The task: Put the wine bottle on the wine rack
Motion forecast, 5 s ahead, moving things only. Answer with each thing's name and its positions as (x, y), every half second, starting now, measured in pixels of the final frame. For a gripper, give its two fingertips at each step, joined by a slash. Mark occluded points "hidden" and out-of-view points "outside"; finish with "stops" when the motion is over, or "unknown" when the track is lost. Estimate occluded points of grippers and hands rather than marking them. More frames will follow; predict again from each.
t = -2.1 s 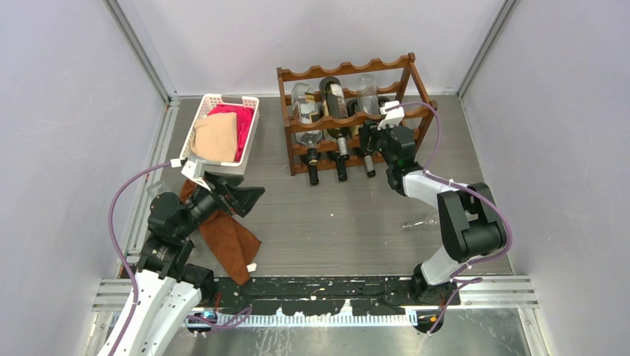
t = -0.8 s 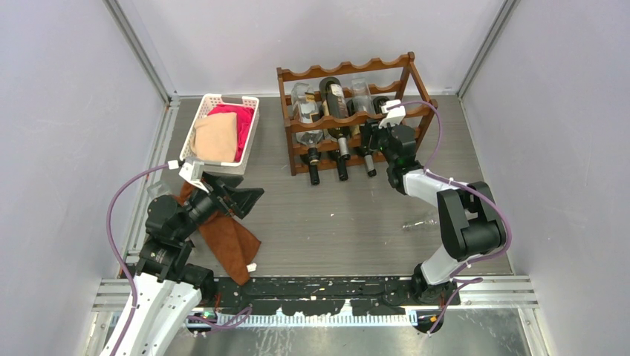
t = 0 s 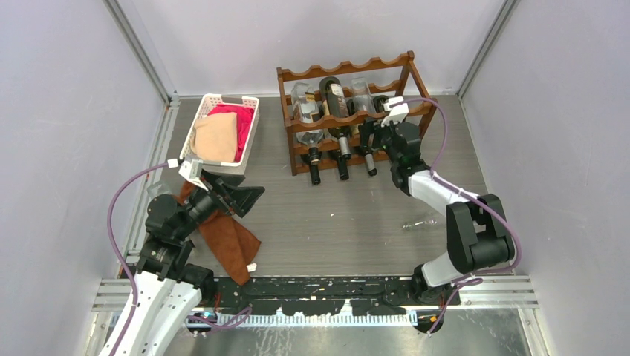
clear square bottle with black and gold label: (169, 216) (169, 216) (169, 216) (169, 216) (169, 216) (169, 216) (173, 210) (181, 184) (200, 175) (214, 168) (243, 172)
brown cloth: (217, 224) (217, 224) (217, 224) (217, 224) (217, 224) (217, 224) (218, 222) (229, 221) (238, 219) stops
robot's left gripper: (245, 177)/(263, 186) (246, 179)/(264, 185) (227, 181)/(250, 177) (149, 189)/(170, 170) (143, 200)/(164, 179) (159, 209)/(177, 191) (158, 198)/(173, 186) (155, 167)/(172, 154) (176, 158)/(193, 147) (182, 156)/(200, 147) (215, 147)/(226, 142)
robot's right gripper: (360, 126)/(383, 121) (374, 140)/(396, 135) (369, 165)/(391, 148) (364, 191)/(380, 173) (360, 194)/(375, 175) (359, 195)/(373, 178) (358, 195)/(372, 178) (357, 196)/(370, 180) (355, 199)/(366, 182) (354, 205)/(361, 187) (354, 210)/(358, 190)

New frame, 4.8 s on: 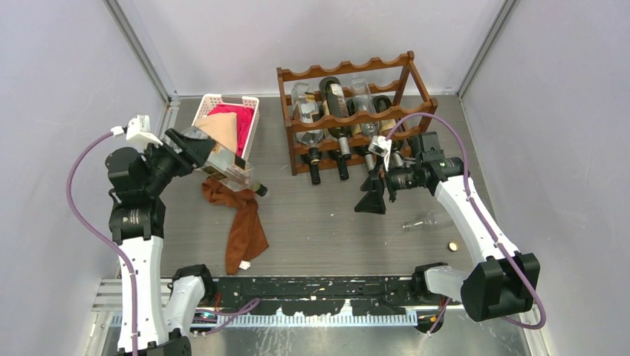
clear square bottle with black and gold label: (222, 162) (287, 193) (322, 205) (328, 204) (333, 203) (332, 201) (331, 200) (330, 200) (330, 200) (332, 199) (339, 198)
robot's left gripper: (199, 147)/(213, 140) (271, 170)/(281, 169) (306, 184)/(321, 184) (303, 189)/(317, 180) (304, 191)/(316, 179) (307, 193)/(317, 180) (307, 194)/(314, 180) (304, 193)/(310, 178) (304, 193)/(309, 178) (305, 196)/(310, 172) (297, 204)/(302, 180)
robot's right gripper: (354, 208)/(360, 189) (354, 214)/(355, 193) (358, 221)/(357, 199) (354, 216)/(358, 195) (348, 218)/(352, 195) (348, 226)/(349, 201) (344, 221)/(346, 199) (344, 221)/(346, 200) (345, 219)/(346, 201) (348, 217)/(350, 200) (354, 213)/(359, 199)

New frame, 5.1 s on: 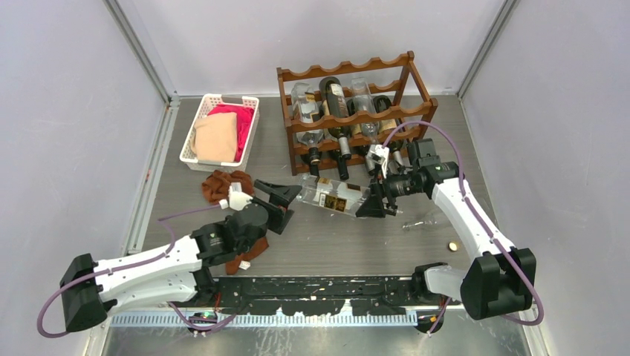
clear square bottle with black and gold label: (341, 198) (362, 198) (385, 196) (409, 180) (432, 163) (431, 156) (427, 150) (417, 142) (408, 132) (404, 123) (402, 113)
robot's left gripper: (292, 209)/(299, 186) (273, 198)/(293, 199) (273, 181)/(299, 192) (264, 188)/(290, 199) (262, 189)/(288, 199) (262, 189)/(288, 199) (263, 189)/(289, 200) (263, 189)/(289, 199) (264, 188)/(290, 198) stops
robot's right gripper: (356, 213)/(360, 199) (373, 218)/(376, 200) (404, 213)/(410, 195) (436, 194)/(450, 179) (438, 182)/(455, 174) (437, 171)/(455, 167) (428, 168)/(445, 164) (422, 159)/(440, 155) (407, 151)/(425, 147) (401, 138)/(420, 136) (395, 130)/(415, 130)

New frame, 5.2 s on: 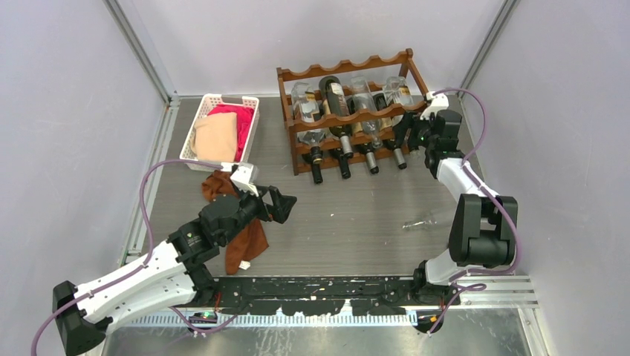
robot's left gripper: (269, 188)/(295, 197) (269, 188)/(296, 197) (274, 187)/(300, 196) (280, 185)/(305, 194) (282, 185)/(307, 193) (286, 186)/(310, 194) (289, 183)/(313, 192) (289, 183)/(313, 192) (289, 177)/(313, 187) (328, 141)/(351, 148) (351, 77)/(377, 68)
robot's right gripper: (395, 127)/(415, 127) (394, 125)/(413, 125) (394, 125)/(413, 125) (390, 122)/(408, 123) (391, 119)/(409, 120) (390, 116)/(409, 116) (390, 114)/(408, 114) (390, 113)/(408, 114) (388, 114)/(405, 114) (389, 121)/(406, 123) (390, 121)/(405, 123)

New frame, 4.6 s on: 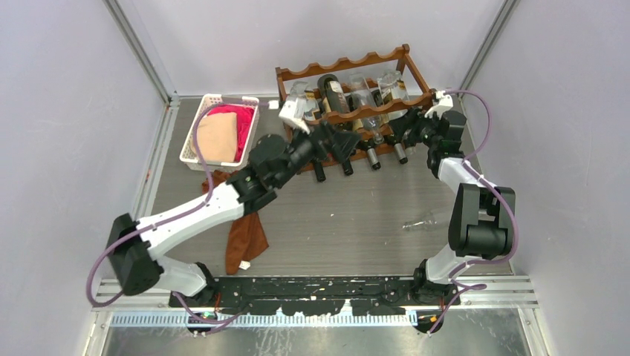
clear square bottle with black and gold label: (398, 102) (399, 101) (400, 100) (400, 100) (400, 100) (402, 105) (408, 120) (416, 136) (406, 153) (380, 188) (365, 199)
robot's left gripper: (335, 128)/(359, 133) (352, 77)/(378, 67) (361, 84)/(384, 74) (372, 86)/(391, 76) (372, 89)/(391, 82) (363, 79)/(382, 81) (326, 139)/(344, 146) (309, 176)/(322, 179) (316, 191)/(327, 192) (330, 207)/(341, 202) (338, 212)/(344, 197)
robot's right gripper: (389, 121)/(406, 123) (390, 120)/(405, 122) (390, 118)/(404, 121) (390, 118)/(404, 121) (391, 118)/(405, 120) (392, 121)/(407, 122) (401, 133)/(415, 137) (412, 144)/(423, 153) (408, 164)/(423, 162) (391, 206)/(402, 198) (379, 217)/(388, 203)

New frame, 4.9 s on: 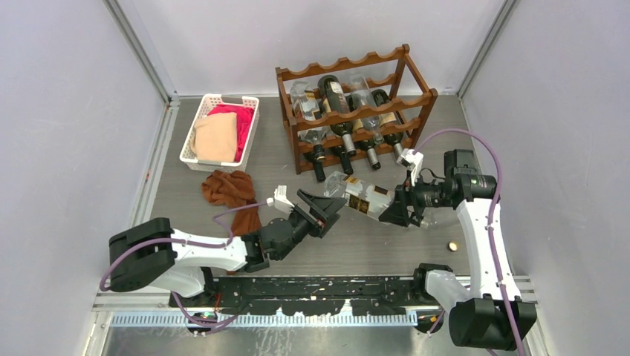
clear square bottle with black and gold label: (366, 199) (356, 200) (352, 200) (346, 201) (345, 197) (345, 196) (350, 196) (361, 197) (371, 199) (401, 174) (423, 153)
robot's left gripper: (338, 213)/(344, 197) (343, 203)/(347, 184) (346, 199)/(347, 186) (337, 201)/(340, 190) (337, 196)/(338, 186) (336, 196)/(337, 185) (339, 198)/(338, 184) (328, 212)/(331, 200) (300, 207)/(320, 210) (274, 185)/(299, 194) (272, 194)/(296, 204)
robot's right gripper: (379, 217)/(388, 203) (368, 217)/(376, 200) (366, 217)/(374, 199) (360, 219)/(371, 199) (359, 222)/(369, 203) (360, 220)/(368, 202) (364, 219)/(371, 203) (376, 220)/(382, 204) (390, 219)/(397, 203) (412, 196)/(426, 185) (426, 169)/(443, 167)

